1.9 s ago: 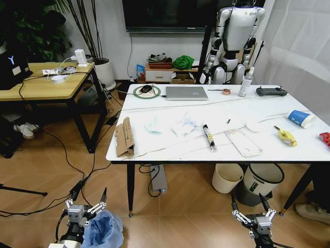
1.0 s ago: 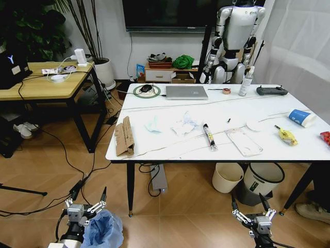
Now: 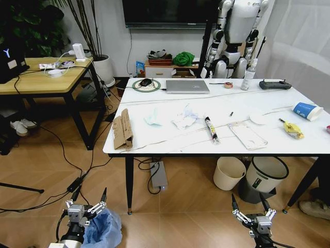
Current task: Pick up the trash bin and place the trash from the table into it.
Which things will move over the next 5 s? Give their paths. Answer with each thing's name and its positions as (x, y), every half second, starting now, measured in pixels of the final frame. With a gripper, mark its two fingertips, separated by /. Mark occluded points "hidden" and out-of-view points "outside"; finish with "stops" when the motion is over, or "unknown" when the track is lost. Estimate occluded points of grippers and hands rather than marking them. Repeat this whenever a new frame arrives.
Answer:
trash bin with blue liner: (99, 229) (98, 228) (96, 227) (95, 226) (93, 225) (90, 224) (88, 223) (87, 223) (87, 223) (88, 223) (91, 223)
brown cardboard piece: (123, 130) (122, 127) (121, 123) (120, 119) (119, 116) (118, 112) (117, 108) (116, 104) stops
long black and white snack wrapper: (212, 129) (213, 125) (214, 122) (215, 119) (216, 115) (218, 111) (219, 107) (220, 104) stops
light blue face mask: (153, 118) (153, 115) (153, 111) (153, 108) (153, 104) (153, 100) (153, 96) (153, 92) stops
robot's left gripper: (82, 188)/(105, 189) (82, 188)/(104, 189) (82, 189)/(104, 190) (80, 194)/(102, 194) (70, 207)/(91, 205) (57, 219)/(77, 214) (52, 223)/(72, 217) (52, 224)/(71, 217) (55, 225)/(74, 219) (63, 227)/(76, 223) (69, 229)/(72, 228)
robot's right gripper: (258, 195)/(234, 197) (257, 195)/(234, 197) (256, 196)/(233, 197) (256, 197)/(233, 199) (256, 200)/(233, 201) (258, 201)/(234, 202) stops

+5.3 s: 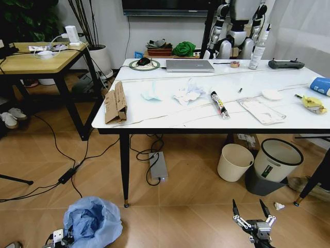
trash bin with blue liner: (93, 223) (99, 225) (119, 217) (125, 219) (132, 220) (138, 222) (140, 222) (135, 224) (136, 222) (136, 220) (137, 219)
brown cardboard piece: (115, 104) (117, 104) (117, 104) (117, 108) (118, 112) (119, 117) (120, 121) (121, 124) (122, 128) (122, 131) (123, 135)
long black and white snack wrapper: (220, 104) (221, 104) (220, 104) (219, 108) (217, 112) (216, 116) (214, 120) (213, 124) (212, 127) (211, 130) (210, 133)
light blue face mask: (152, 92) (153, 92) (153, 92) (153, 97) (153, 101) (153, 105) (153, 109) (153, 112) (153, 116) (153, 119) (153, 123)
robot's left gripper: (71, 229)/(71, 229) (78, 221)/(78, 221) (97, 207)/(97, 207) (109, 207)/(109, 207) (112, 202)/(112, 202) (113, 219)/(114, 219) (112, 222)/(112, 222) (110, 221)/(110, 221) (111, 216)/(111, 216) stops

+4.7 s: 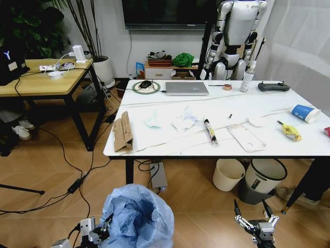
trash bin with blue liner: (137, 220) (138, 219) (138, 219) (139, 219) (140, 218) (136, 218) (123, 219) (110, 220) (95, 220) (80, 220) (80, 219)
brown cardboard piece: (123, 133) (124, 136) (124, 139) (125, 142) (126, 144) (127, 146) (129, 147) stops
long black and white snack wrapper: (211, 131) (210, 134) (209, 137) (208, 140) (207, 143) (207, 145) (209, 146) stops
light blue face mask: (153, 121) (153, 124) (153, 127) (153, 130) (153, 133) (154, 134) (156, 135) stops
robot's left gripper: (112, 216)/(112, 216) (112, 215)/(112, 215) (112, 215)/(112, 215) (113, 215)/(113, 215) (113, 215)/(113, 215) (113, 213)/(113, 213) (106, 212)/(106, 212) (83, 216)/(83, 216) (58, 224)/(58, 224) (47, 220)/(47, 220) (50, 221)/(50, 221)
robot's right gripper: (261, 201)/(237, 202) (261, 199)/(237, 201) (261, 199)/(237, 200) (261, 197)/(237, 199) (260, 197)/(236, 199) (260, 197)/(236, 199) (242, 189)/(220, 190) (213, 160)/(193, 160) (164, 152)/(146, 152) (147, 151)/(129, 153) (145, 145)/(128, 152)

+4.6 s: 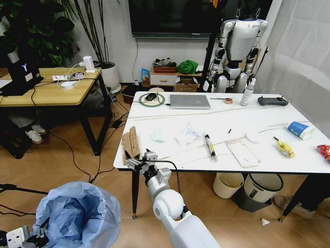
trash bin with blue liner: (77, 220) (80, 219) (83, 218) (86, 218) (88, 218) (105, 212) (107, 212) (109, 212) (110, 211) stops
brown cardboard piece: (130, 147) (130, 147) (130, 147) (130, 147) (126, 148) (135, 134) (121, 152) (107, 169) (94, 187) (101, 214) (103, 213)
robot's left gripper: (47, 220)/(47, 220) (51, 221)/(51, 221) (53, 223)/(53, 223) (55, 220)/(55, 220) (58, 219)/(58, 219) (77, 210)/(77, 209) (89, 208)/(89, 208) (86, 218)/(86, 218) (83, 214)/(83, 214) (83, 212)/(83, 212) (83, 211)/(83, 211)
robot's right gripper: (145, 150)/(126, 152) (143, 146)/(126, 153) (141, 144)/(125, 150) (141, 150)/(128, 155) (137, 151)/(133, 152) (146, 140)/(146, 140) (131, 152)/(131, 153) (113, 190)/(113, 190) (117, 192)/(115, 194) (126, 176)/(115, 187) (180, 136)/(164, 140)

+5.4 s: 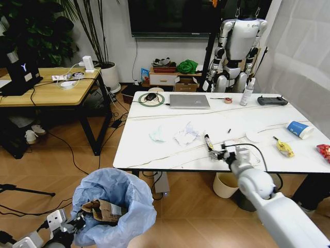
long black and white snack wrapper: (210, 147) (210, 147) (210, 147) (211, 146) (203, 132) (155, 133) (108, 162) (101, 184) (109, 197) stops
robot's right gripper: (228, 145)/(210, 148) (220, 151)/(204, 152) (218, 155)/(207, 156) (213, 156)/(211, 157) (223, 139)/(223, 139) (153, 146)/(153, 146) (117, 179)/(117, 179) (115, 191)/(114, 192) (122, 174)/(112, 186) (161, 134)/(143, 140) (167, 130)/(152, 133)

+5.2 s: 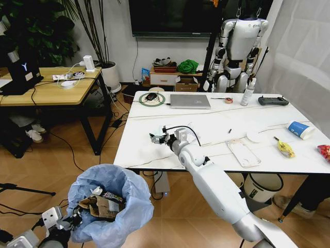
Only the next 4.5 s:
light blue face mask: (158, 135) (158, 135) (158, 135) (155, 139) (123, 165) (107, 185) (115, 194) (118, 197) stops
robot's right gripper: (167, 131)/(152, 134) (164, 136)/(154, 139) (160, 138)/(157, 139) (154, 126)/(154, 126) (110, 154)/(110, 154) (105, 184)/(105, 185) (128, 175)/(118, 187) (174, 126)/(157, 131) (198, 124)/(183, 125) (196, 131)/(186, 133)

